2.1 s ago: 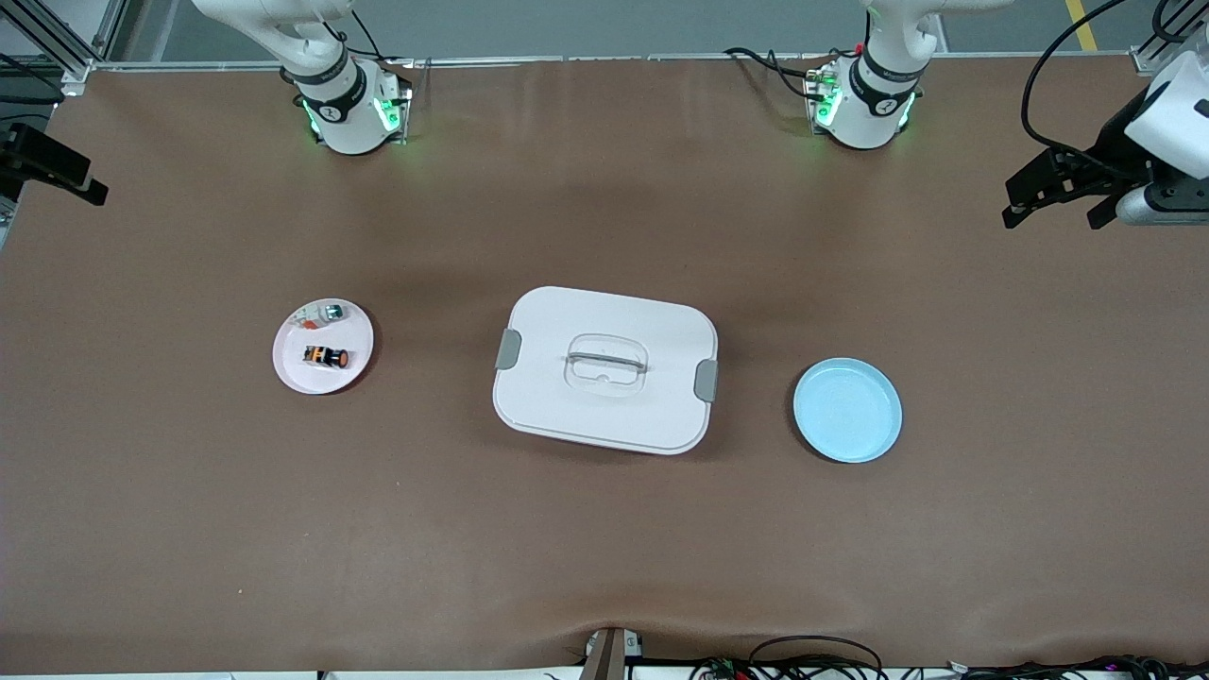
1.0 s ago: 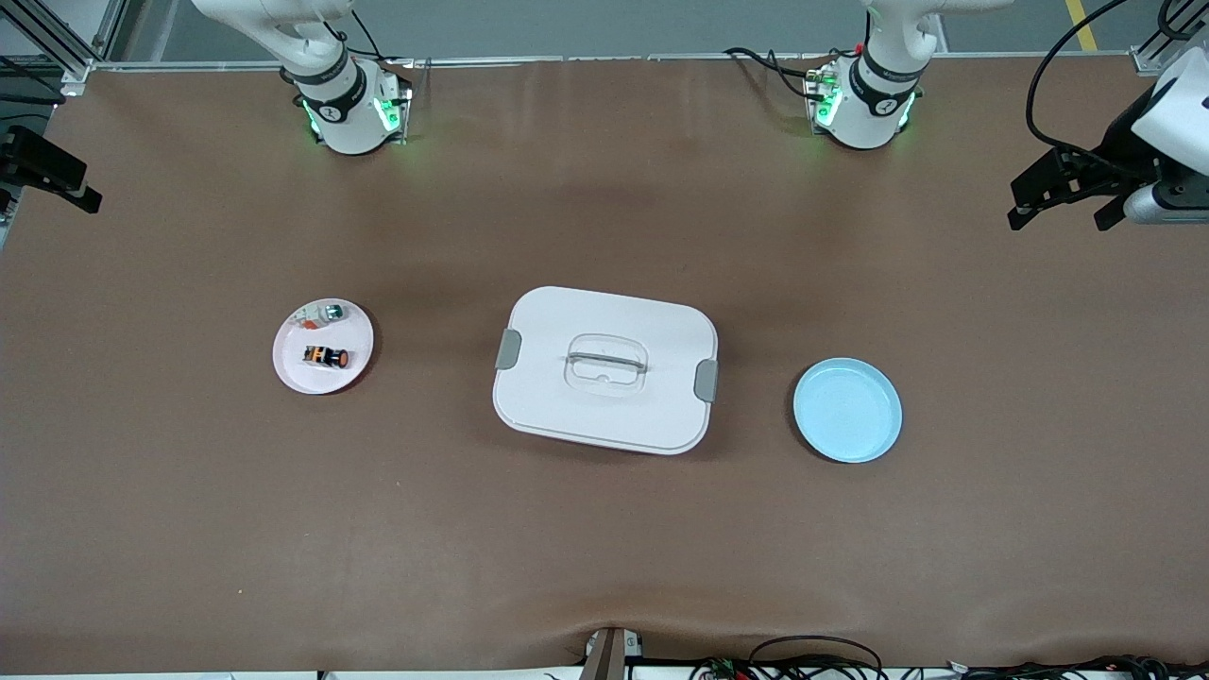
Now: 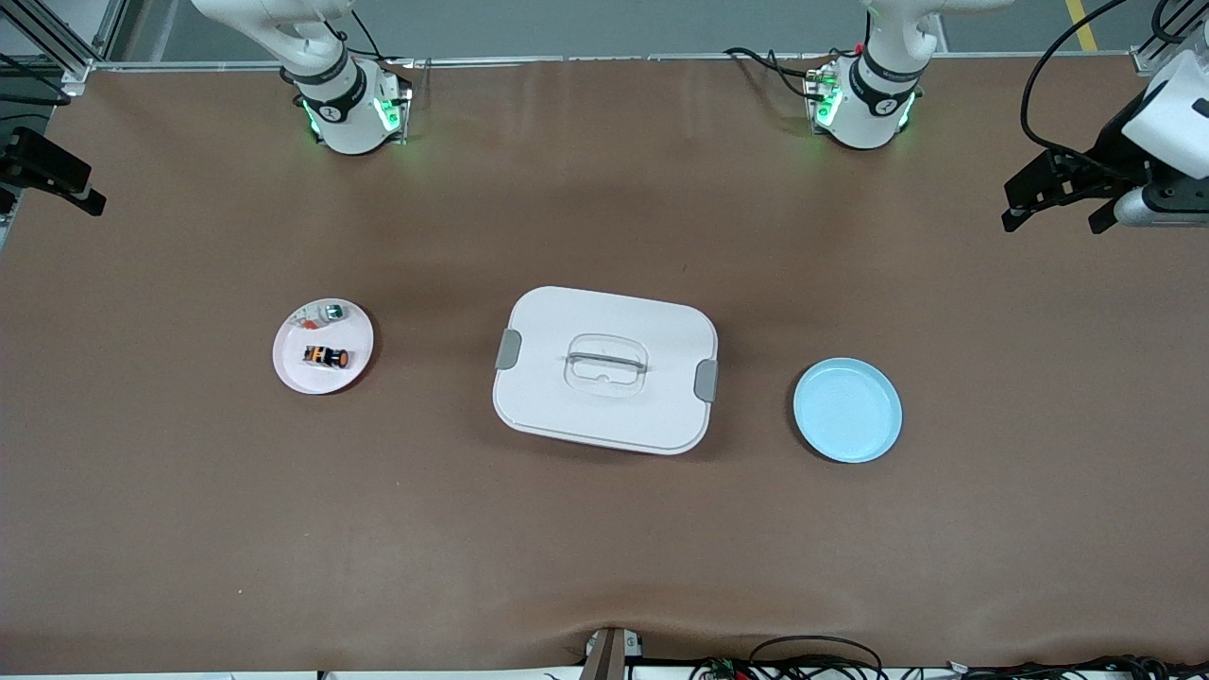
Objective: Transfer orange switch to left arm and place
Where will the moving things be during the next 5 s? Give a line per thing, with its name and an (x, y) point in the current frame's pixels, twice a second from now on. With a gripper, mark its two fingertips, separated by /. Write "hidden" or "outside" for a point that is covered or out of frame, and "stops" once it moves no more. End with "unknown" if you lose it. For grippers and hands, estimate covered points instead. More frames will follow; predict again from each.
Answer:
robot's right gripper: (14, 205)/(100, 208) (29, 205)/(110, 208) (25, 204)/(106, 208) (22, 203)/(103, 206) (55, 223)/(131, 228) (142, 273)/(204, 281) (193, 300)/(247, 309) (229, 321)/(279, 330) (270, 348)/(317, 355) (291, 353)/(336, 360) (297, 355)/(341, 362)

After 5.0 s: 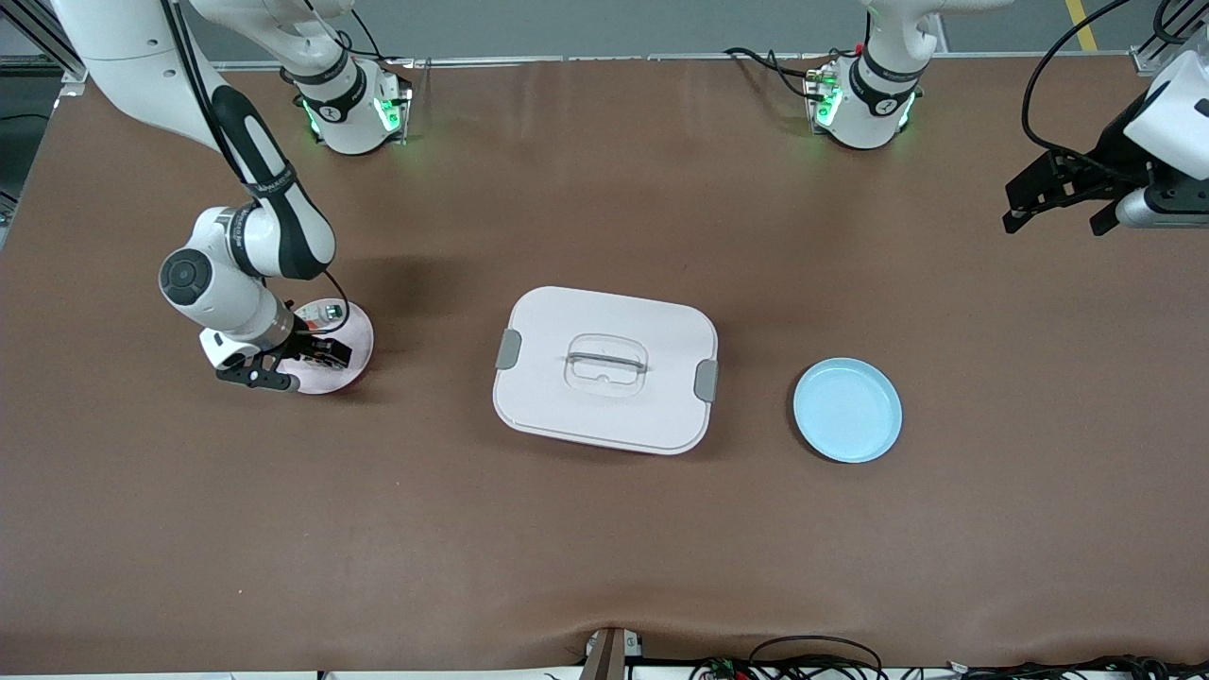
orange and black switch: (325, 357) (325, 357) (325, 357) (325, 357) (326, 351) (328, 346) (374, 334) (430, 318) (472, 303) (517, 294) (550, 289)
robot's left gripper: (1009, 228)/(1090, 229) (1009, 228)/(1090, 230) (1010, 228)/(1090, 229) (1015, 226)/(1097, 228) (962, 205)/(1036, 217) (889, 162)/(944, 192) (762, 162)/(810, 193) (667, 200)/(716, 220) (604, 234)/(651, 241) (555, 251)/(600, 255) (548, 258)/(595, 274)
robot's right gripper: (297, 355)/(341, 362) (301, 355)/(345, 362) (301, 355)/(346, 362) (309, 357)/(342, 362) (306, 349)/(340, 355) (301, 339)/(335, 351) (354, 319)/(387, 343) (430, 299)/(454, 333) (470, 283)/(485, 327) (529, 263)/(537, 311) (565, 251)/(570, 302)

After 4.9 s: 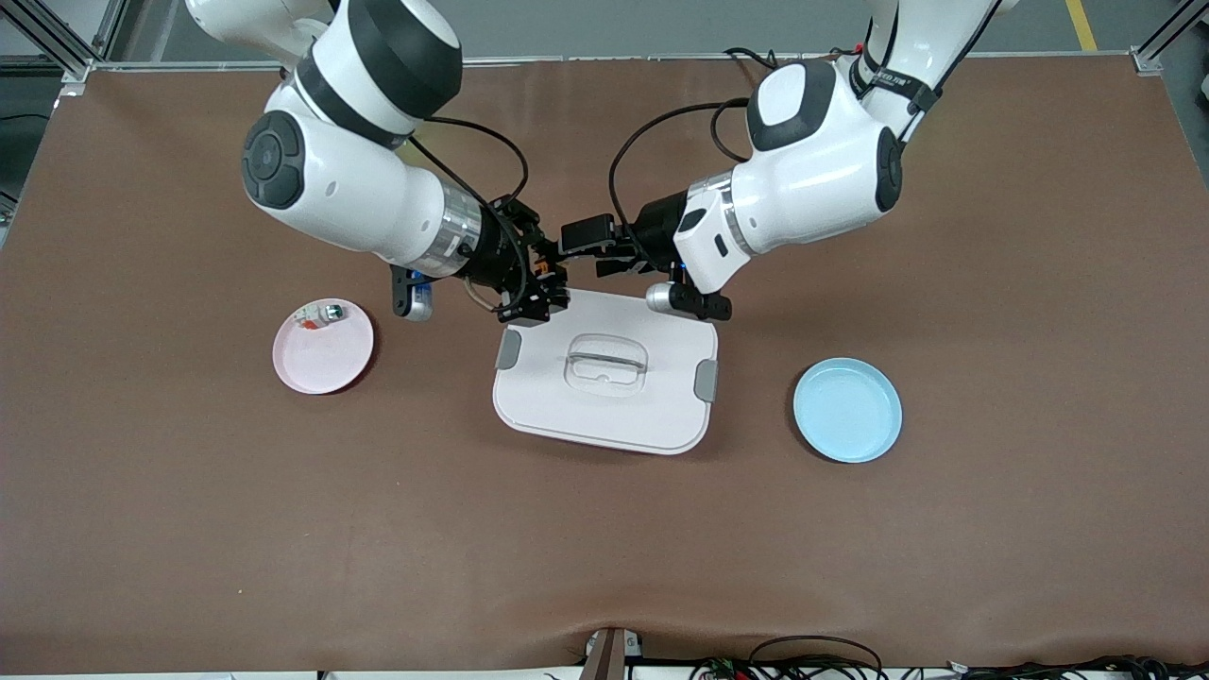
orange and black switch: (546, 289) (559, 290) (569, 293) (572, 299) (572, 300) (572, 299) (594, 282) (653, 262) (728, 254) (840, 260) (927, 271)
robot's left gripper: (547, 255)/(594, 268) (547, 262)/(593, 280) (549, 264)/(594, 281) (556, 276)/(579, 284) (558, 277)/(578, 285) (554, 273)/(574, 281) (567, 255)/(587, 264) (640, 234)/(662, 246) (702, 219)/(728, 227) (809, 235)/(838, 237) (891, 257)/(914, 241)
robot's right gripper: (556, 255)/(561, 305) (576, 249)/(579, 301) (580, 264)/(582, 315) (583, 274)/(585, 325) (583, 274)/(584, 325) (561, 264)/(564, 333) (452, 266)/(472, 332) (313, 265)/(348, 320) (221, 274)/(276, 304) (132, 282)/(202, 285) (117, 295)/(187, 290)

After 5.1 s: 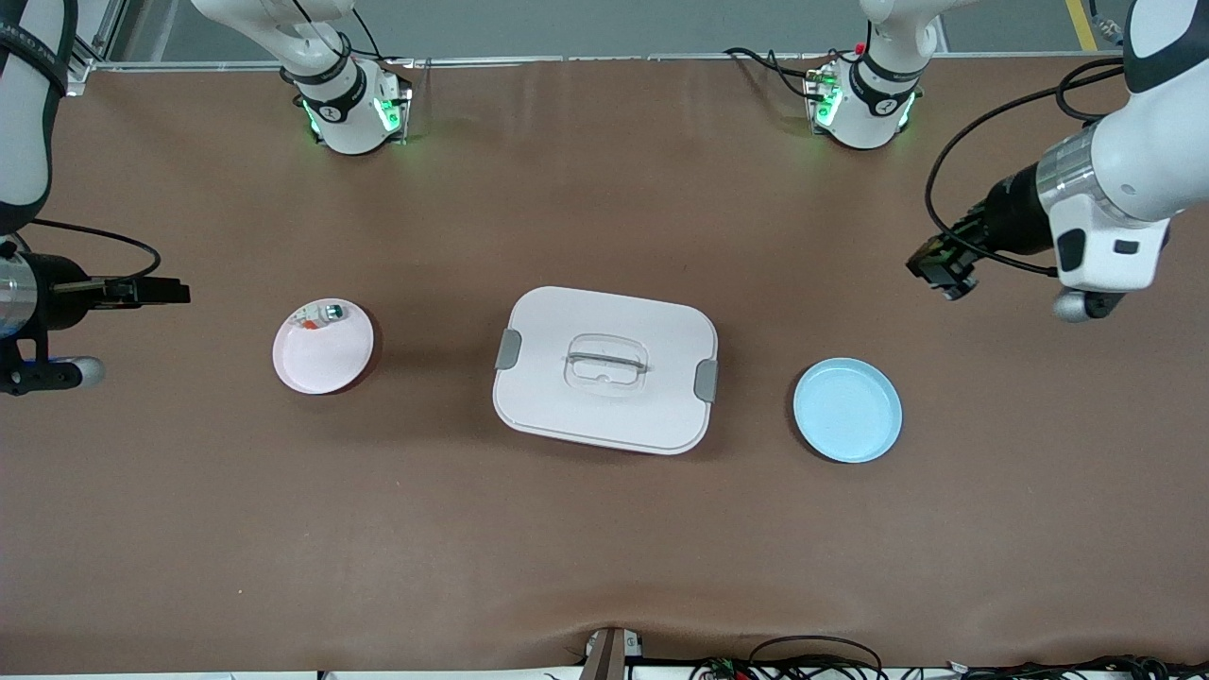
orange and black switch: (948, 274) (987, 306) (997, 335) (996, 334) (949, 349) (894, 356) (872, 376) (858, 393) (850, 401) stops
robot's left gripper: (912, 268)/(932, 247) (965, 315)/(971, 285) (982, 349)/(982, 320) (985, 349)/(984, 322) (939, 364)/(938, 339) (876, 360)/(877, 337) (859, 380)/(860, 358) (845, 396)/(847, 374) (841, 407)/(842, 386) stops
robot's right gripper: (115, 297)/(185, 293) (97, 297)/(167, 295) (42, 297)/(118, 297) (28, 278)/(107, 277) (16, 256)/(96, 255) (1, 246)/(81, 247) (4, 242)/(86, 240) (17, 233)/(98, 230) (14, 229)/(94, 228) stops

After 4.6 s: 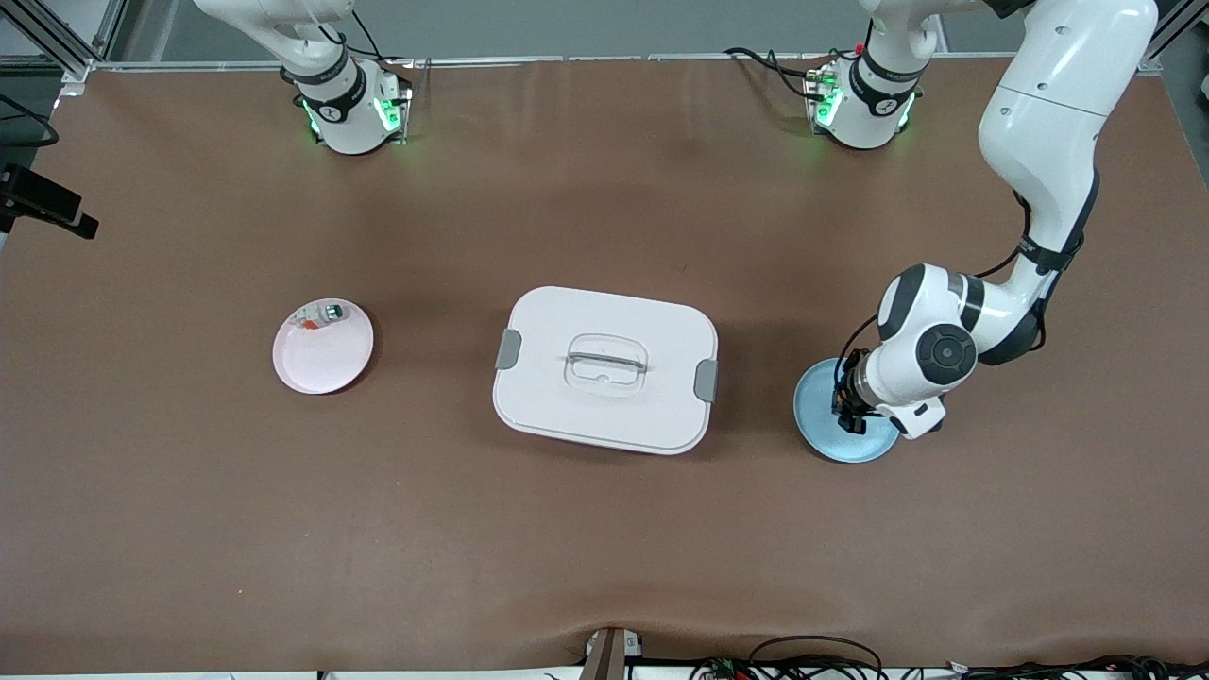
robot's left gripper: (838, 411)/(839, 390) (838, 412)/(839, 391) (837, 418)/(839, 387) (846, 433)/(852, 384) (860, 422)/(890, 384) (879, 413)/(930, 399) (921, 410)/(980, 405) (973, 368)/(1040, 365) (1005, 321)/(1079, 319) (1032, 292)/(1112, 290) (1028, 292)/(1108, 292)

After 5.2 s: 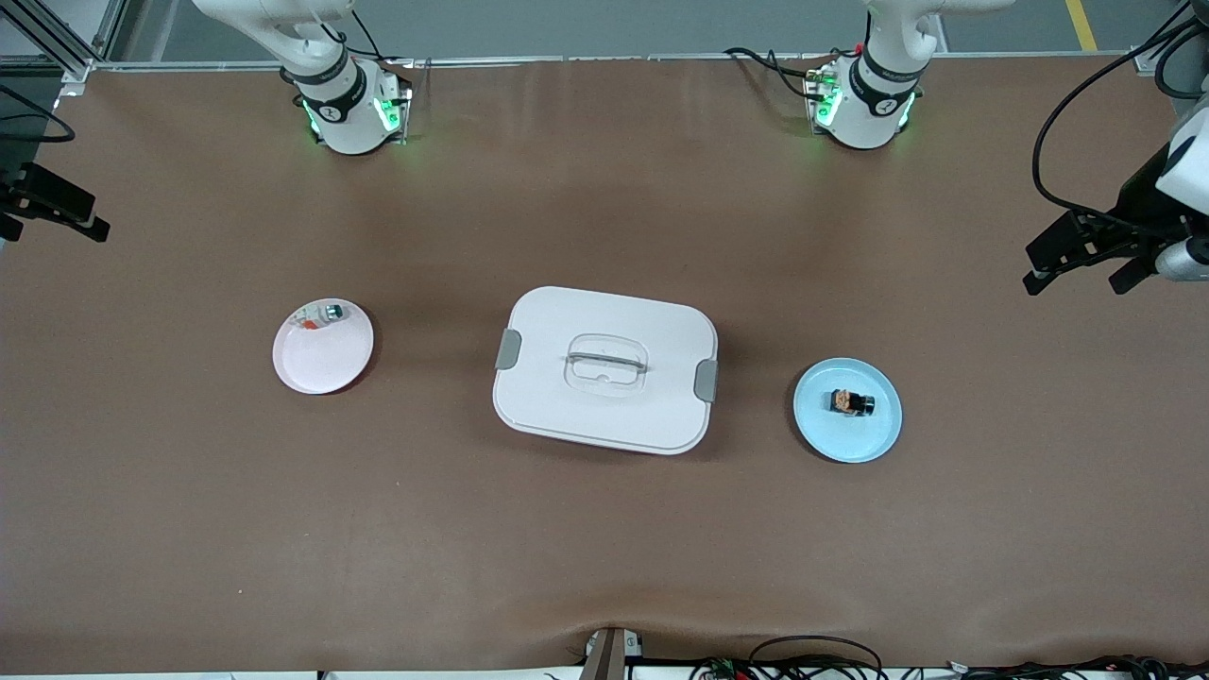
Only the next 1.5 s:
robot's left gripper: (1031, 289)/(1111, 288) (1029, 259)/(1109, 258) (1015, 229)/(1097, 230) (1010, 229)/(1090, 230)

